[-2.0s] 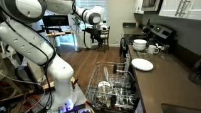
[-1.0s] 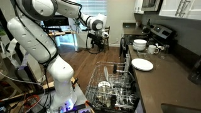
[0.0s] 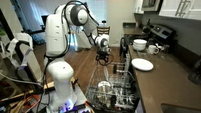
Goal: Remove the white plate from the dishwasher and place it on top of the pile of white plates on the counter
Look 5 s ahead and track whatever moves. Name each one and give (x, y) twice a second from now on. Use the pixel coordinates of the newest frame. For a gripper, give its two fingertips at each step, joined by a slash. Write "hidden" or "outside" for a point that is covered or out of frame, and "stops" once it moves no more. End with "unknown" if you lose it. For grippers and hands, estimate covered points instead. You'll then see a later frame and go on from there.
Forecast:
gripper: (105, 65)/(98, 64) (107, 66)/(101, 66) (108, 68)/(101, 67) (111, 69)/(105, 69) (110, 68)/(107, 68) (110, 68)/(107, 68) (111, 68)/(107, 68) (110, 69)/(107, 69) (110, 69)/(107, 69) (108, 69)/(107, 69) (106, 68)/(106, 68)

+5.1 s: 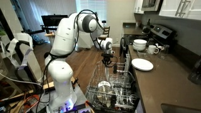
gripper: (106, 68)/(106, 67) (107, 64)/(106, 64) (110, 58)/(110, 58) (111, 60)/(108, 60) (112, 63)/(106, 63) (110, 66)/(105, 65) (111, 68)/(105, 67) (110, 69)/(106, 68) (109, 69)/(108, 69) stops

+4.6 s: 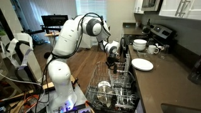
white plate: (110, 74) (109, 71) (108, 68) (108, 65) (110, 64) (112, 64) (115, 64) (116, 62) (118, 59) (118, 59) (119, 58)
gripper: (109, 69)/(109, 69) (109, 67)/(108, 67) (108, 63)/(107, 63) (106, 59)/(106, 59) (107, 58)/(106, 58) (109, 58)/(108, 58) (110, 58)/(110, 59) (111, 57)/(111, 58) (112, 54)/(111, 55) stops

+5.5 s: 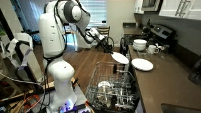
white plate: (120, 58) (123, 57) (128, 57) (131, 58) (131, 60) (134, 62) (137, 62) (140, 61) (142, 62) stops
gripper: (113, 54)/(113, 54) (116, 53)/(116, 54) (120, 54)/(119, 54) (123, 55)/(123, 55) (123, 56)/(123, 56) (125, 58)/(125, 59) (129, 58)/(128, 58) (131, 58)/(131, 58) (134, 58)/(133, 59) (135, 58)/(135, 59) (136, 59)/(134, 60)

